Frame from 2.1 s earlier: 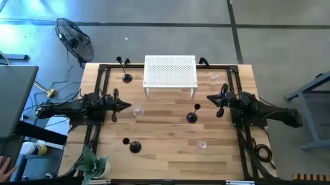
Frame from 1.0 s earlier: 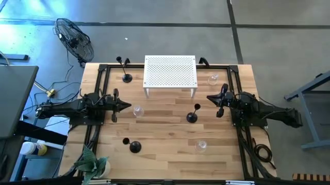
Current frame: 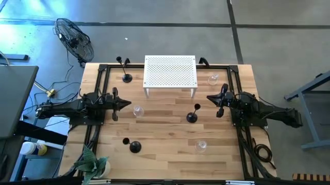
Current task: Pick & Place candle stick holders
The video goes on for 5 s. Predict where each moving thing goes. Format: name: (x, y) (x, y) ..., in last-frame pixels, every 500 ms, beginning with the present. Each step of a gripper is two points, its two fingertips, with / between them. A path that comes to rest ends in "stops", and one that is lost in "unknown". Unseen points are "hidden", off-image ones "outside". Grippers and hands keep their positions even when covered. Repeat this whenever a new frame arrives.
black candlestick holder: (193, 114) (193, 114) (193, 114) (193, 114) (193, 114) (193, 114) (193, 115) (192, 114) (187, 101) (186, 73) (186, 51)
robot's left gripper: (131, 103)/(131, 103) (131, 102)/(131, 102) (130, 97)/(130, 97) stops
robot's right gripper: (207, 97)/(207, 97) (210, 91)/(210, 91) (211, 88)/(211, 88) (208, 103)/(208, 103) (202, 115)/(202, 111) (194, 114)/(195, 108) (191, 112)/(192, 109) (190, 110)/(190, 108) (187, 94)/(187, 92) (192, 52)/(193, 51) (185, 42)/(186, 41)

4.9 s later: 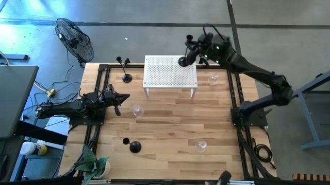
robot's left gripper: (130, 95)/(130, 95) (130, 95)/(130, 95) (130, 95)/(130, 95) (130, 95)/(130, 95) (130, 96)/(130, 96) (130, 96)/(130, 96) (130, 96)/(130, 96) (130, 96)/(130, 96) (130, 97)/(130, 97) (130, 103)/(130, 103) (128, 112)/(128, 112)
robot's right gripper: (185, 43)/(186, 41) (184, 42)/(185, 42) (184, 42)/(185, 41) (184, 43)/(185, 42) (184, 42)/(185, 41) (184, 44)/(186, 42) (184, 45)/(187, 43) (190, 51)/(194, 48) (190, 78)/(191, 78) (195, 85)/(195, 85) (194, 87)/(194, 87)

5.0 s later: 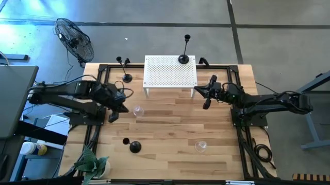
black candlestick holder: (133, 145) (133, 145) (133, 145) (133, 145) (133, 145) (133, 144) (135, 138) (137, 132) (144, 118) (153, 108) (155, 106)
robot's left gripper: (128, 112)/(128, 112) (125, 122)/(125, 126) (125, 133)/(126, 143) (127, 135)/(129, 146) (126, 136)/(128, 146) (126, 137)/(127, 143) (127, 136)/(127, 142) (133, 127)/(133, 133) (144, 111)/(144, 118) (153, 100)/(154, 105) (157, 98)/(158, 104)

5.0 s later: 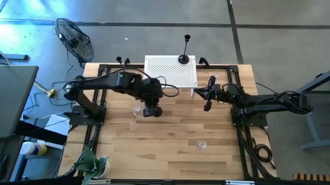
black candlestick holder: (155, 106) (161, 107) (162, 109) (163, 109) (163, 109) (163, 109) (163, 109) (163, 109) (163, 109) (163, 106) (164, 99)
robot's left gripper: (157, 98)/(158, 104) (161, 100)/(162, 106) (163, 101)/(163, 106) (162, 99)/(162, 108) (157, 92)/(158, 101) (155, 101)/(155, 102) (157, 106)/(157, 107) (159, 103)/(160, 109) (164, 101)/(165, 107) (165, 103)/(165, 104) (167, 98)/(167, 100)

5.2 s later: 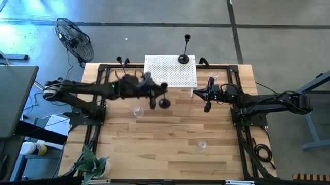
black candlestick holder: (164, 97) (169, 75) (173, 52) (166, 51) (166, 51) (170, 50) stops
robot's left gripper: (167, 88)/(167, 90) (163, 56)/(164, 57) (173, 42)/(173, 43) (170, 39)/(170, 40) (171, 40)/(172, 42) (171, 40)/(172, 41) (170, 39)/(171, 41) (170, 38)/(171, 39) (169, 37)/(170, 39) (169, 40)/(170, 41) (166, 39)/(169, 44)

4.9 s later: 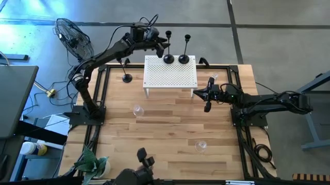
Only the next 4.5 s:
robot's left gripper: (167, 40)/(170, 44) (156, 38)/(159, 44) (148, 61)/(148, 61) (143, 68)/(143, 68) (129, 77)/(129, 77) (122, 71)/(122, 71) (119, 72)/(119, 72) (119, 67)/(123, 69) (121, 61)/(126, 64) (123, 62)/(124, 63)

